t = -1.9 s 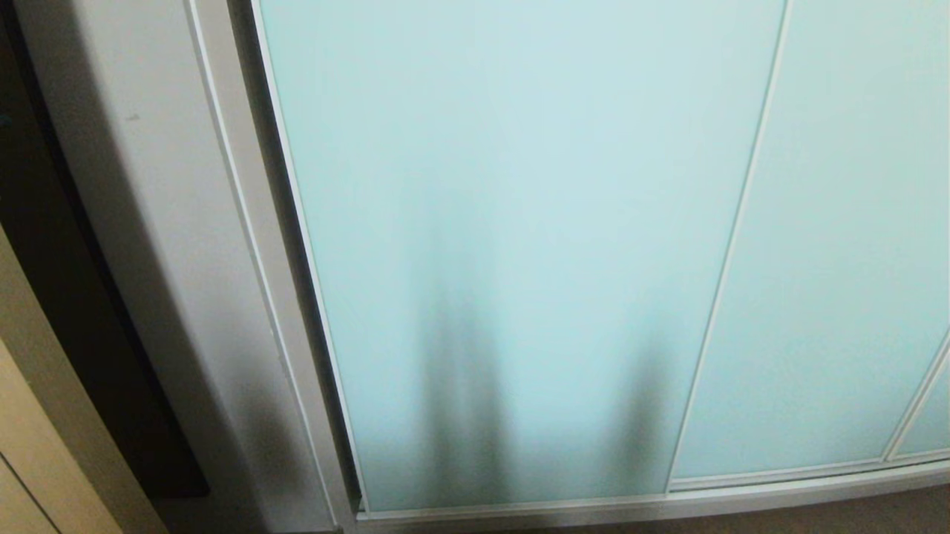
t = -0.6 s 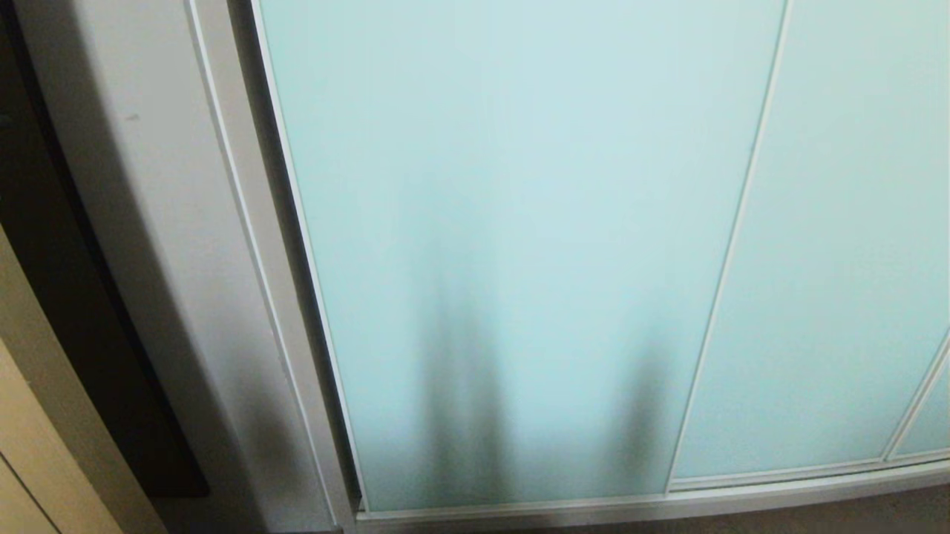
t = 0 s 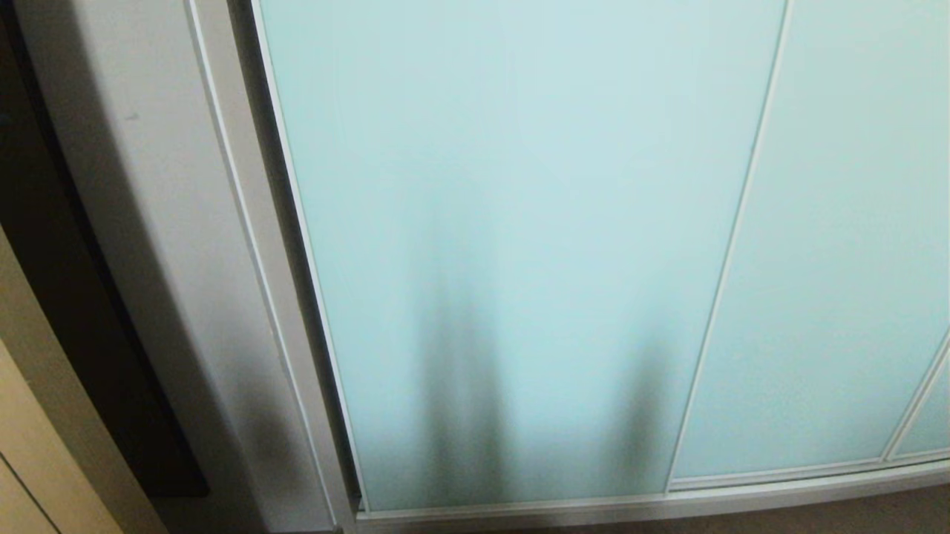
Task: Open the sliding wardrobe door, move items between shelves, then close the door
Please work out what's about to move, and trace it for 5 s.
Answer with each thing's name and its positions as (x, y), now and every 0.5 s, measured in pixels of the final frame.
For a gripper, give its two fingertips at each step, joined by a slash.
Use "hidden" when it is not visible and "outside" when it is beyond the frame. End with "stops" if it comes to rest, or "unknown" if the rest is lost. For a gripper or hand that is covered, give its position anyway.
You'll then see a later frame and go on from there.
robot's left gripper: outside outside (19, 105)/(22, 105) (157, 142)/(158, 142) (208, 182)/(209, 181) (237, 202)/(238, 202) (258, 213)/(259, 213) (270, 222)/(271, 222) (277, 232)/(278, 232) (289, 235)/(290, 235) (298, 233)/(299, 233)

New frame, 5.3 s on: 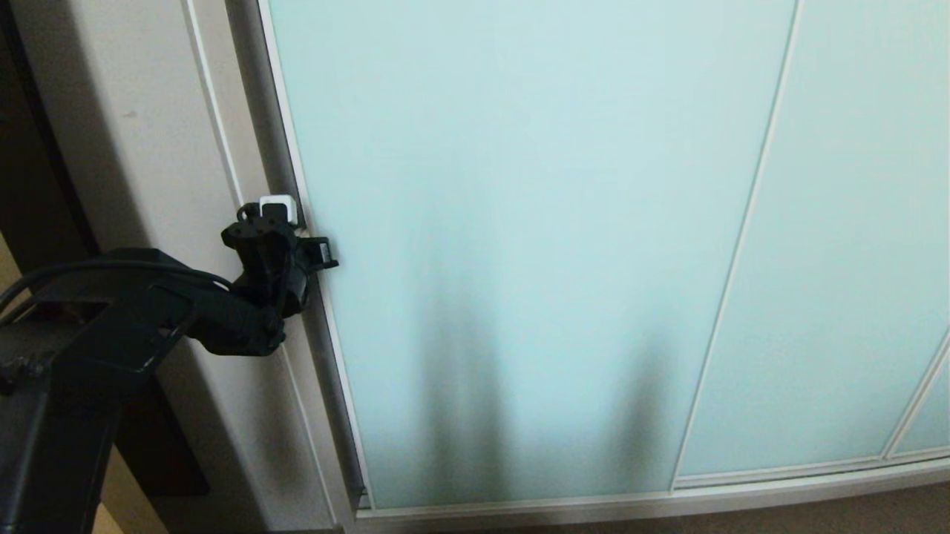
pale blue sliding wardrobe door: (527, 236) (540, 236) (582, 234) (632, 231) (666, 231) (700, 230) (728, 231) (745, 234) (756, 236) (763, 237) (771, 239)
robot's left gripper: (302, 237)/(303, 237) (320, 244)/(321, 244) (358, 250)/(358, 250) (413, 257)/(414, 257) (463, 262)/(464, 262) (518, 278)/(519, 278) (488, 228)/(489, 228) (262, 150)/(263, 150) outside/(2, 293) outside outside

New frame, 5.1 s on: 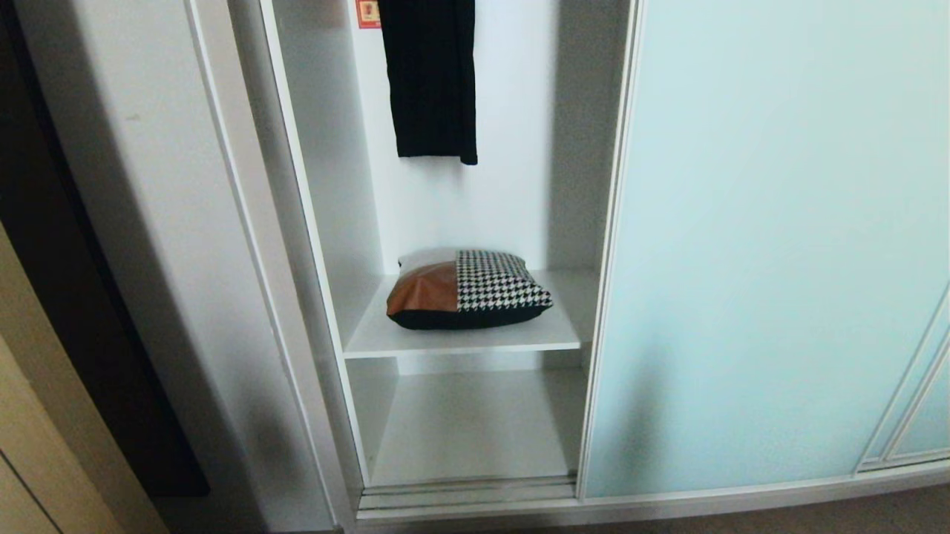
robot's right gripper: outside outside outside outside outside outside (712, 206)/(713, 206) (636, 230)/(637, 231) (615, 246)/(616, 246) (611, 249)/(611, 250) (619, 252)/(620, 252)

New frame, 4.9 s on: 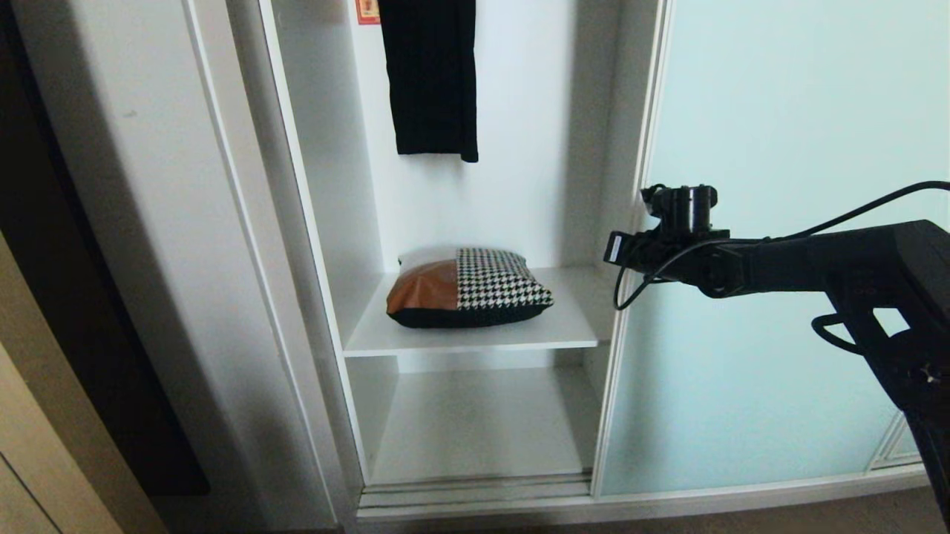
pale blue sliding wardrobe door: (782, 242) (782, 242) (792, 244) (803, 247) (815, 249) (819, 250) stops
robot's right gripper: (615, 251)/(616, 252) (629, 258)/(630, 258) (644, 259)/(645, 259) (652, 264)/(653, 265) (659, 256)/(660, 256) (703, 257)/(704, 257) (855, 332)/(856, 332) outside outside outside outside

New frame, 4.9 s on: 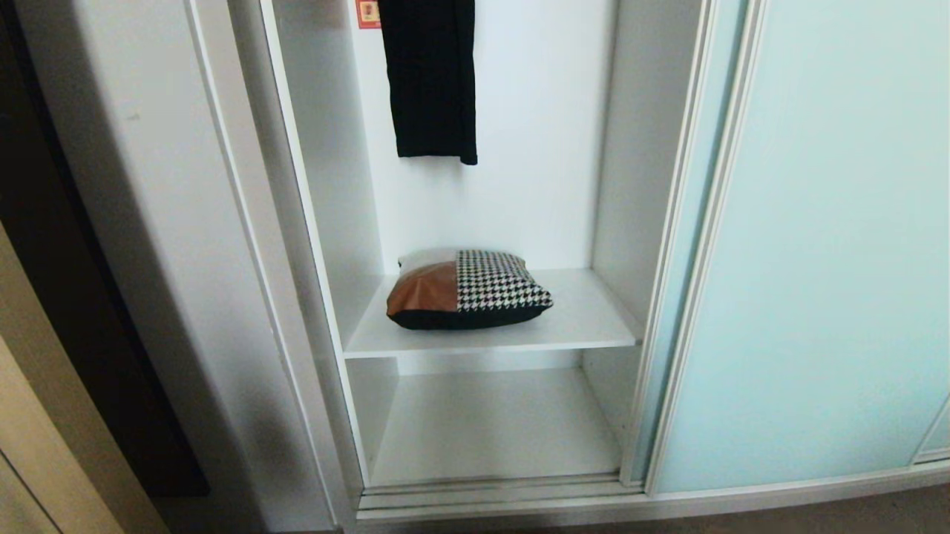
pale blue sliding wardrobe door: (825, 252) (825, 252) (826, 253) (831, 260) (840, 271) stops
robot's left gripper: outside outside outside outside outside outside outside outside outside (33, 449)/(34, 450) (248, 318)/(250, 318)

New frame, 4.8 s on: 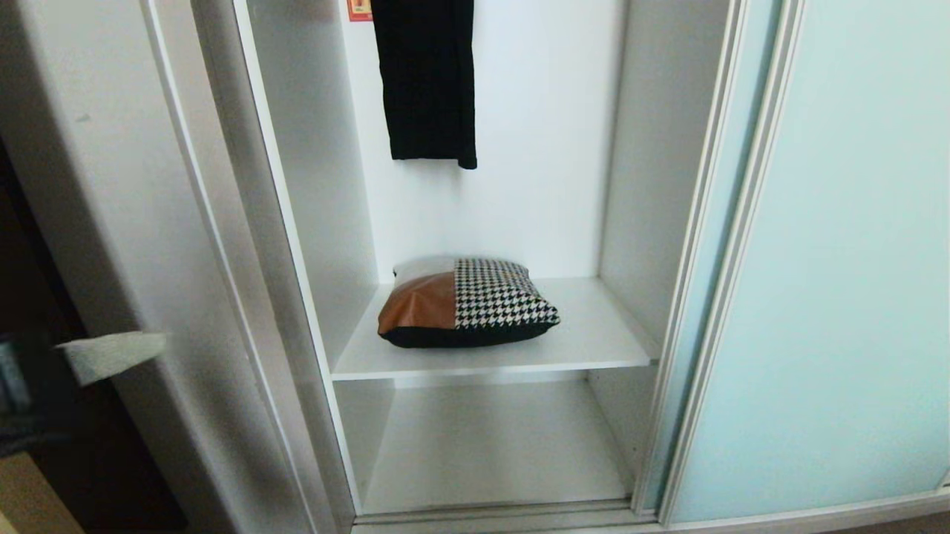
robot's left gripper: (167, 336)/(168, 336) (320, 309)/(321, 309) (364, 321)/(365, 320) (366, 340)/(367, 339) (368, 344)/(369, 344) (364, 345)/(377, 337) (354, 344)/(387, 322) (356, 338)/(394, 314) (364, 339)/(403, 314) (371, 329)/(409, 306) (374, 327)/(412, 307)

